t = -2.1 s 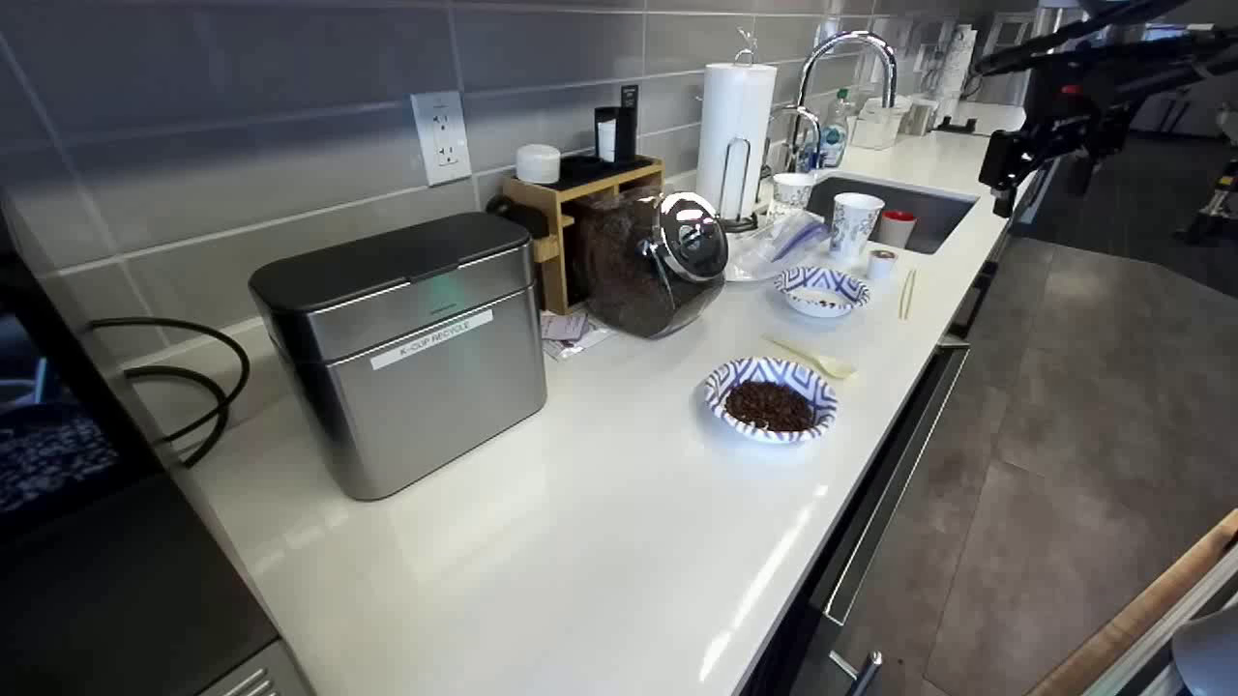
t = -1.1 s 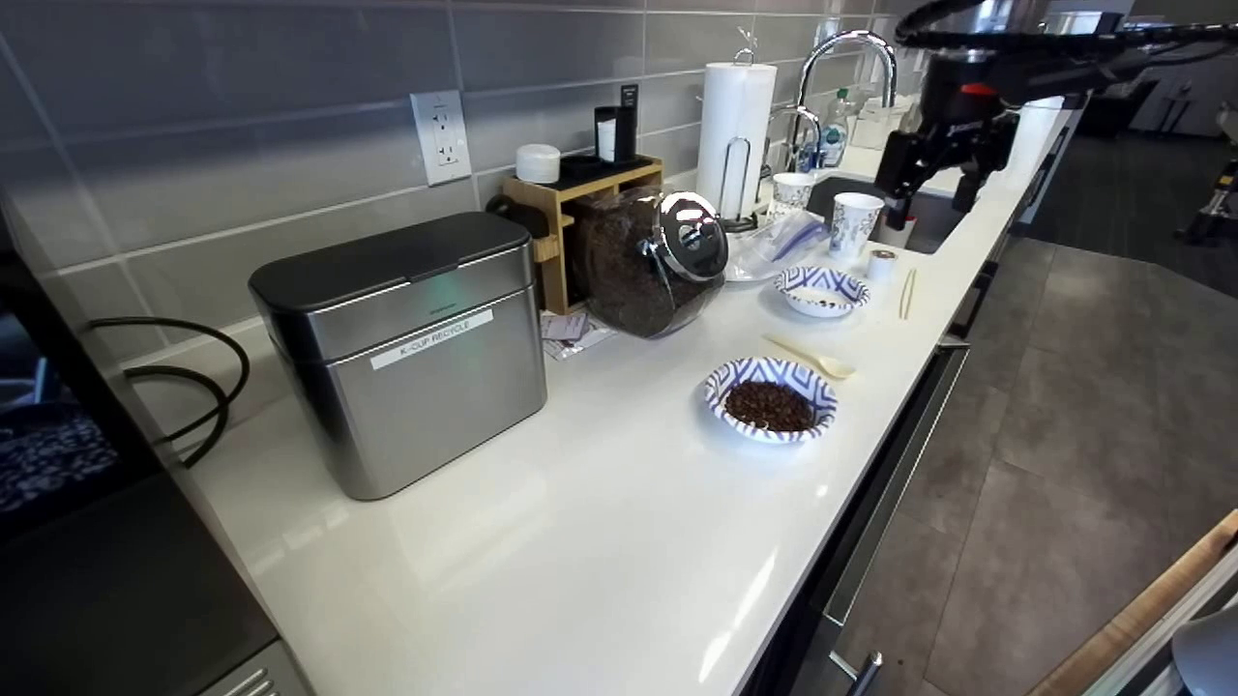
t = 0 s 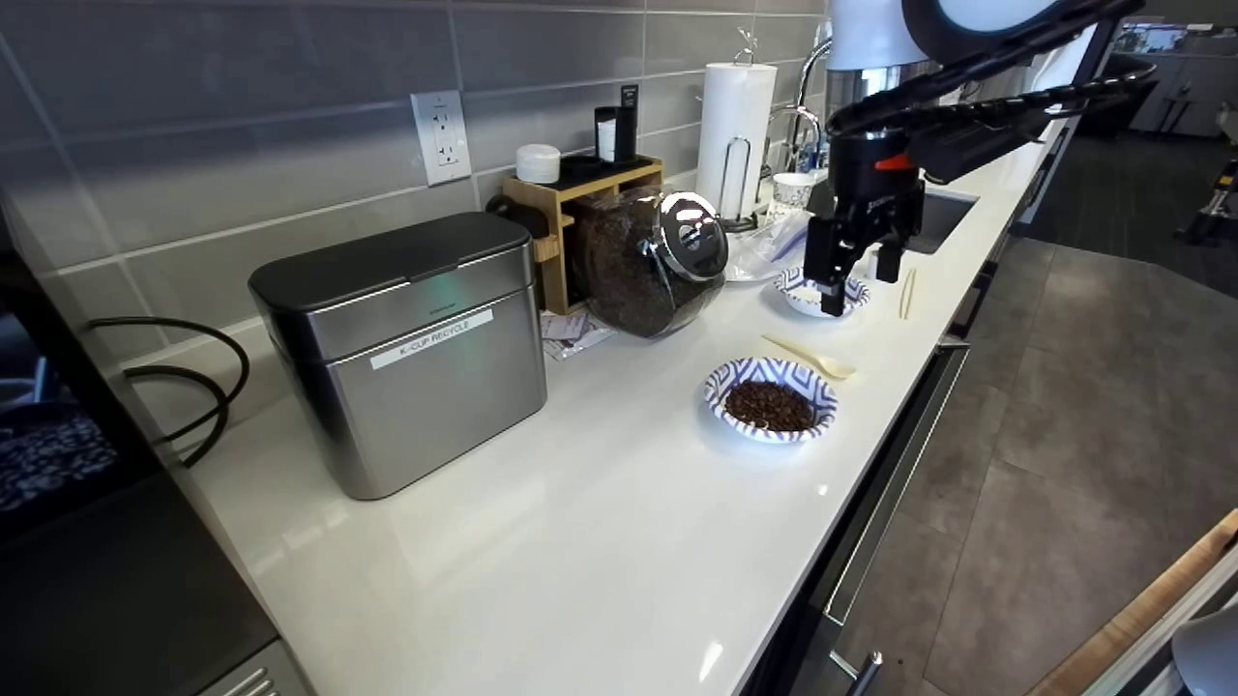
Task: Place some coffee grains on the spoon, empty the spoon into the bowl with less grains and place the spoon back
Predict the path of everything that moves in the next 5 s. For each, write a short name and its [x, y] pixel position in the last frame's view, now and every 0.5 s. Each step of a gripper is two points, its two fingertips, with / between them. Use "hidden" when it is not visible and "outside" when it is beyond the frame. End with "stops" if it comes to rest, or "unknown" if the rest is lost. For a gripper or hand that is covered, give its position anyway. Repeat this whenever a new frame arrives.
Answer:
pinch of coffee grains: [749, 408] [749, 408] [749, 408] [749, 408] [749, 408] [749, 408] [749, 408] [748, 407] [747, 402] [745, 397] [782, 375]
gripper: [883, 280]/[834, 311] [842, 308]/[794, 341] [819, 347]/[770, 376] [810, 360]/[761, 390] [805, 374]/[756, 403] [792, 378]/[743, 405] [776, 386]/[732, 411] [751, 399]/[736, 407] [745, 401]/[741, 404] [743, 400]/[739, 402] [761, 369]/[756, 371]

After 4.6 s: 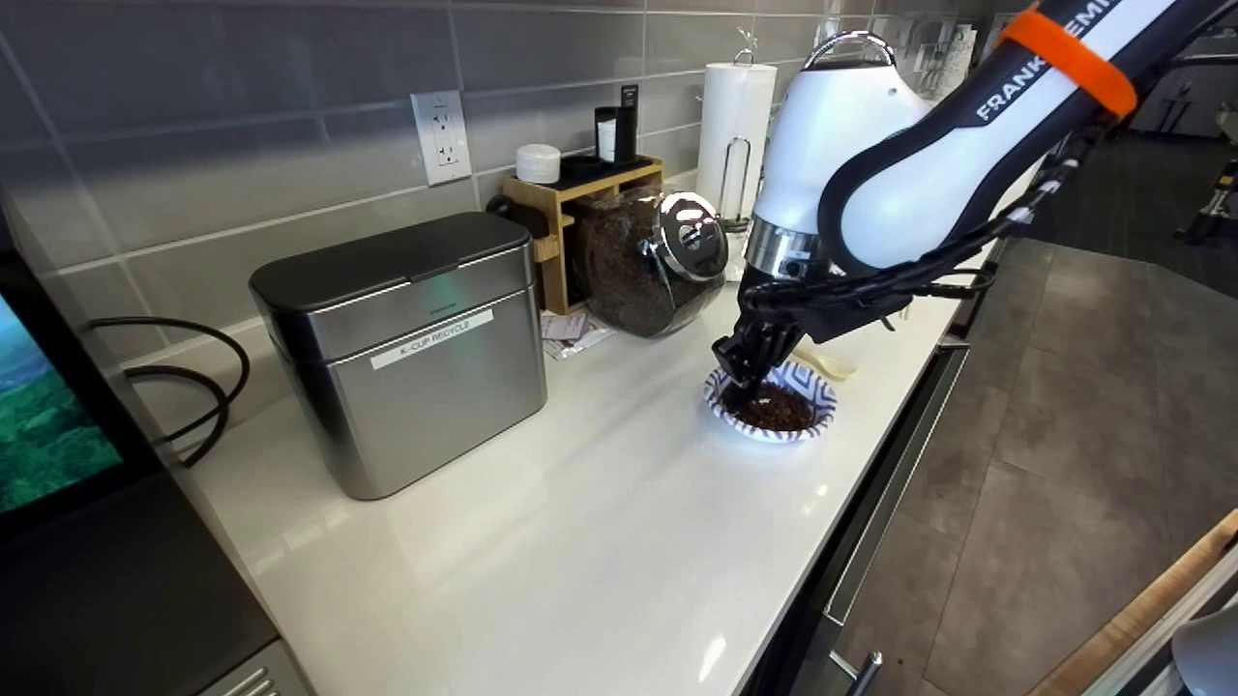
pinch of coffee grains: [745, 396] [791, 370] [837, 344] [885, 340] [892, 344] [870, 351] [854, 356] [843, 360] [840, 361] stops
gripper: [744, 396]/[739, 398] [770, 363]/[765, 365] [834, 338]/[830, 341] [887, 335]/[883, 338] [891, 339]/[887, 342] [871, 347]/[867, 350] [850, 356]/[847, 358] [842, 358]/[838, 360] stops

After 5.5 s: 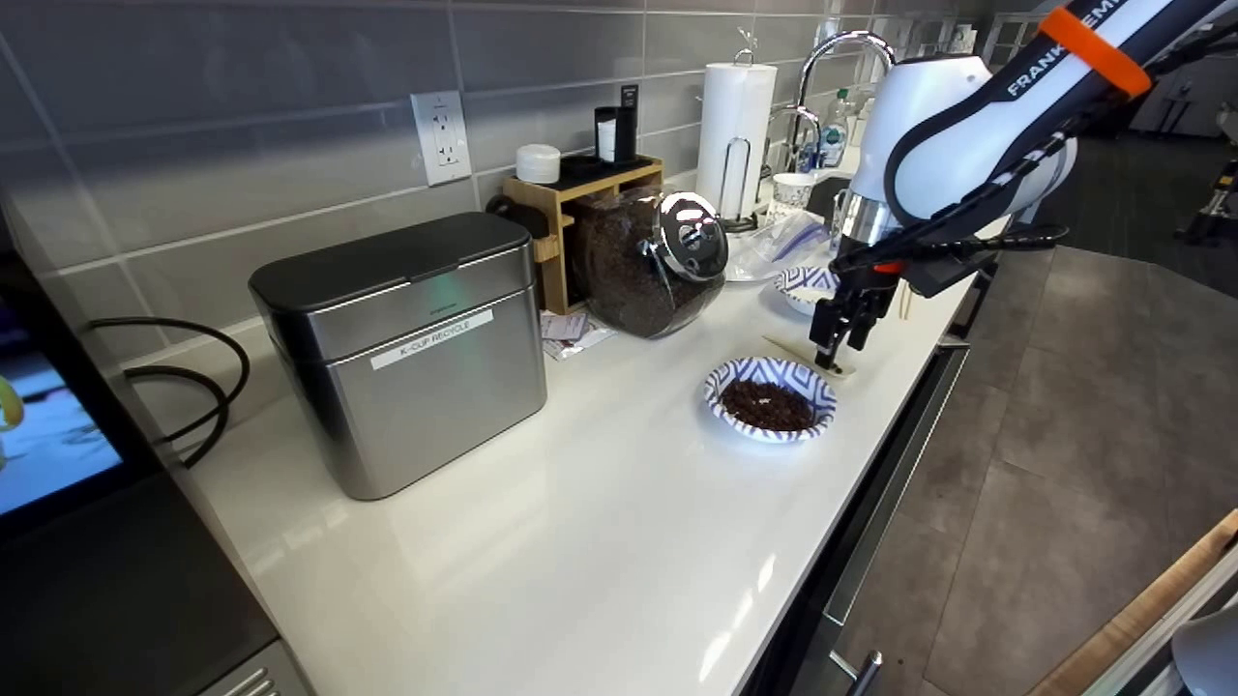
cream plastic spoon: [814, 360] [814, 360] [814, 360] [814, 360] [814, 360] [814, 360] [814, 360] [814, 360] [814, 360] [818, 356] [834, 335]
pinch of coffee grains: [836, 369] [836, 369] [836, 369] [836, 369] [836, 369] [836, 369] [836, 369] [835, 369] [834, 369] [837, 366] [853, 347]
gripper: [851, 348]/[823, 365] [854, 333]/[818, 355] [853, 332]/[816, 353] [831, 328]/[793, 345] [810, 337]/[774, 354] [807, 343]/[777, 358] [809, 346]/[783, 359] [809, 348]/[788, 359] [805, 353]/[799, 355] [809, 353]/[803, 355] [823, 333]/[817, 335]

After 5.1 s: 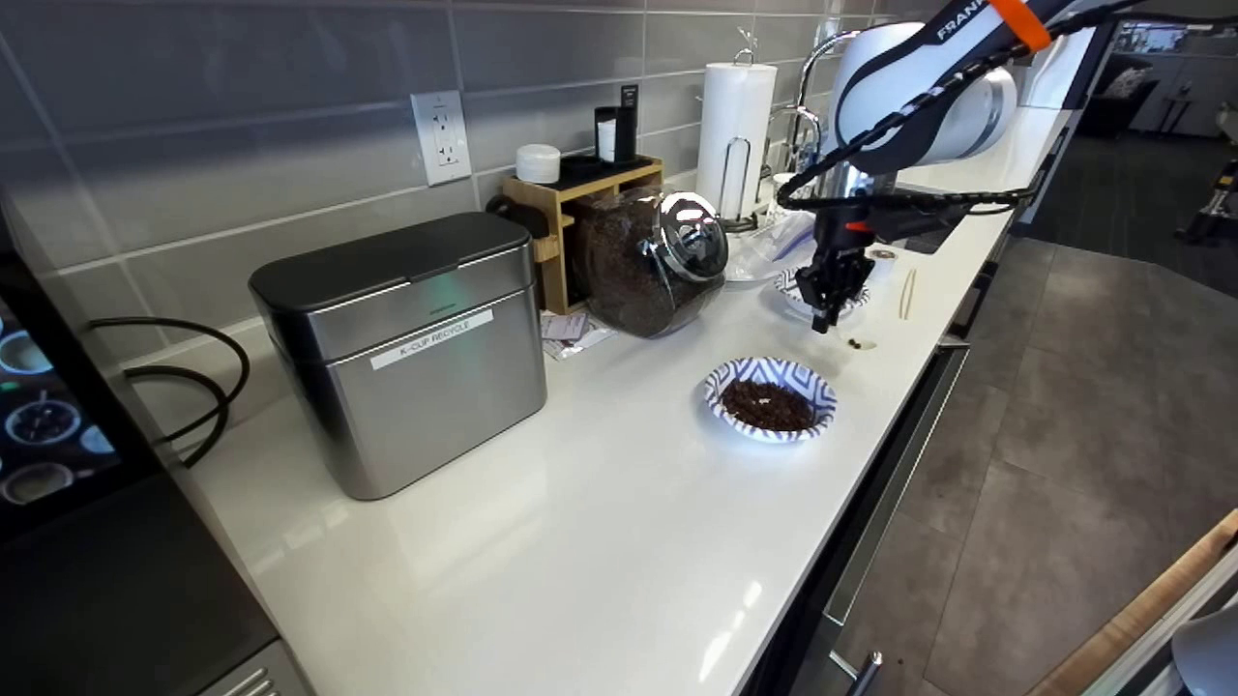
cream plastic spoon: [836, 333] [847, 313] [855, 298] [861, 274] [858, 254] [853, 242] [849, 230] stops
pinch of coffee grains: [855, 344] [864, 322] [871, 308] [875, 284] [870, 267] [863, 256] [855, 245] [852, 238] [847, 234] [839, 235] [835, 241]
gripper: [826, 329]/[820, 331] [837, 307]/[831, 309] [841, 298]/[834, 300] [861, 267]/[854, 268] [838, 244]/[831, 245] [824, 226]/[817, 226] [841, 214]/[833, 214] [857, 197]/[850, 196] [843, 195]/[836, 194] stops

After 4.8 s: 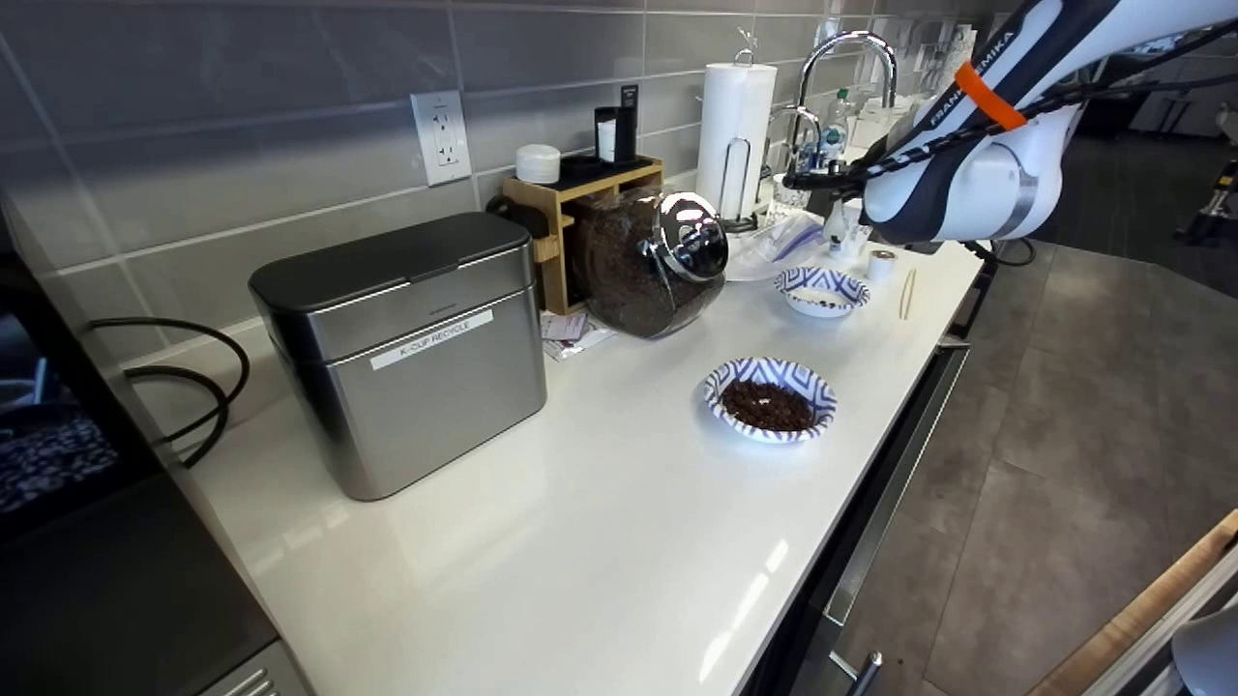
cream plastic spoon: [841, 224] [838, 231] hidden hidden [838, 238] [847, 243] [847, 275] [845, 266] [848, 283] [853, 311] [859, 342]
pinch of coffee grains: [836, 240] [834, 243] [832, 266] [830, 290] [830, 298] [830, 298] [830, 298] [830, 298] [830, 298] hidden hidden
gripper: [837, 197]/[829, 196] [839, 192]/[831, 191] [855, 184]/[847, 184] [867, 174]/[859, 174] [852, 196]/[844, 196] [848, 229]/[841, 228] [844, 267]/[837, 267] [837, 254]/[831, 254] [838, 275]/[832, 277] [840, 307]/[835, 310] [841, 337]/[837, 340]

